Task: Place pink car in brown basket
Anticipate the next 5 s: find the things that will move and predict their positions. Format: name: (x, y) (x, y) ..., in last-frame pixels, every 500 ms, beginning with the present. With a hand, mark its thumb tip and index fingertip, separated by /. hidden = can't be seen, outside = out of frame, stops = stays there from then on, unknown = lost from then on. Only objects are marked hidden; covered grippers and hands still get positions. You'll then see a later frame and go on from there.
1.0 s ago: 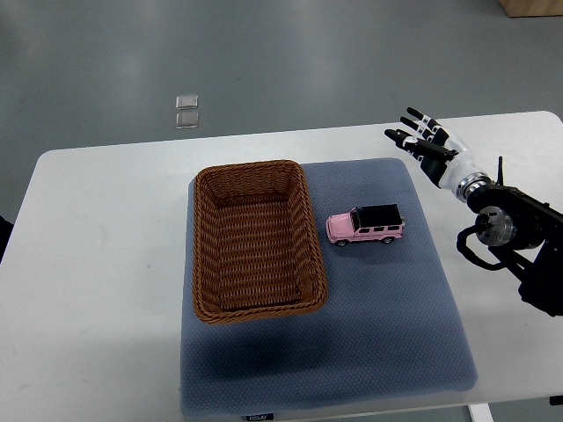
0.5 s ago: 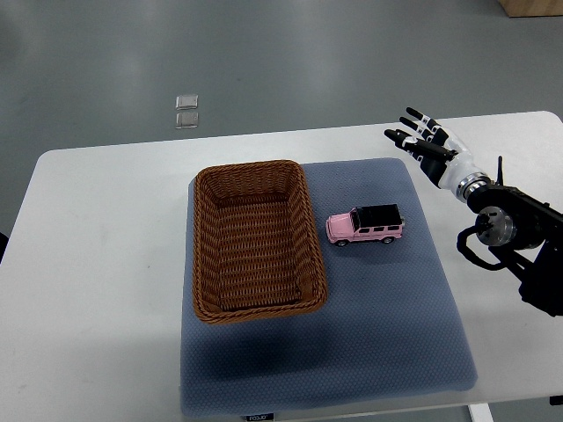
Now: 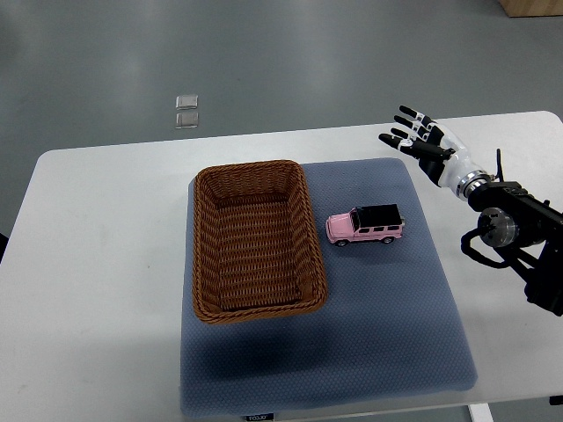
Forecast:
pink toy car: (366, 224) (366, 224) (366, 224) (366, 224) (366, 224) (365, 220) (356, 149) (274, 174) (256, 199) (257, 211) (257, 211)
white and black robot hand: (380, 136)/(401, 107) (375, 156)/(382, 110) (388, 214)/(363, 158) (384, 236)/(353, 183) (382, 239)/(351, 196) (379, 236)/(356, 202) (368, 164)/(350, 127) (291, 186)/(267, 149) (278, 208)/(243, 163) (296, 203)/(260, 155) (355, 140)/(367, 97)

